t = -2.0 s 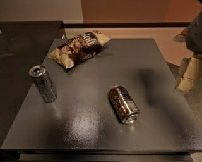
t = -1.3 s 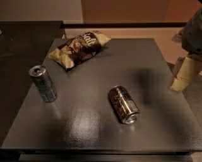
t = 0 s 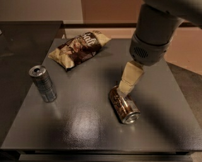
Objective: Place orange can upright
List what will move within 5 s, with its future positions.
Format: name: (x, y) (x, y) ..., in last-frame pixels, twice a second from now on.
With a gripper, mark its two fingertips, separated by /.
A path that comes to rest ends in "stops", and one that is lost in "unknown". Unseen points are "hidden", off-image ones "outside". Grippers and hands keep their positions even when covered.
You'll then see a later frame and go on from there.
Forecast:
orange can: (124, 105) (124, 105) (124, 105) (124, 105) (124, 105) (126, 100) (128, 96) (134, 82) (141, 73) (150, 72) (159, 68)
robot gripper: (122, 95)/(137, 56) (113, 96)/(143, 67) (104, 98)/(149, 78) (100, 101)/(150, 88) (105, 105)/(143, 97) (110, 100)/(140, 93) (115, 95)/(138, 90) (121, 81)/(137, 75) (130, 69)/(140, 63) (140, 70)/(147, 63) (149, 67)/(158, 60)

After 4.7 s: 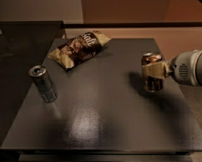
orange can: (152, 72) (162, 66) (171, 60) (152, 55) (134, 50) (124, 52) (120, 54) (119, 56) (118, 60) (117, 64) (118, 66)
robot gripper: (143, 70)/(150, 63) (152, 66)/(162, 58) (162, 61)/(175, 52) (144, 60)/(155, 46) (127, 59)/(135, 40) (118, 61)/(126, 42) (114, 62)/(122, 43) (113, 63)/(121, 46) (113, 65)/(120, 50) (112, 68)/(120, 53) (113, 71)/(121, 56)

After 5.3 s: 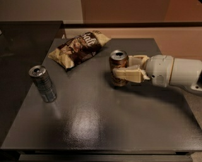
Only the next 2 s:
orange can: (119, 68) (120, 70) (122, 72) (123, 74) (123, 73)
robot gripper: (114, 72)/(121, 59) (115, 75)/(123, 61) (117, 77)/(125, 64) (119, 82)/(129, 64) (120, 93)/(137, 60)

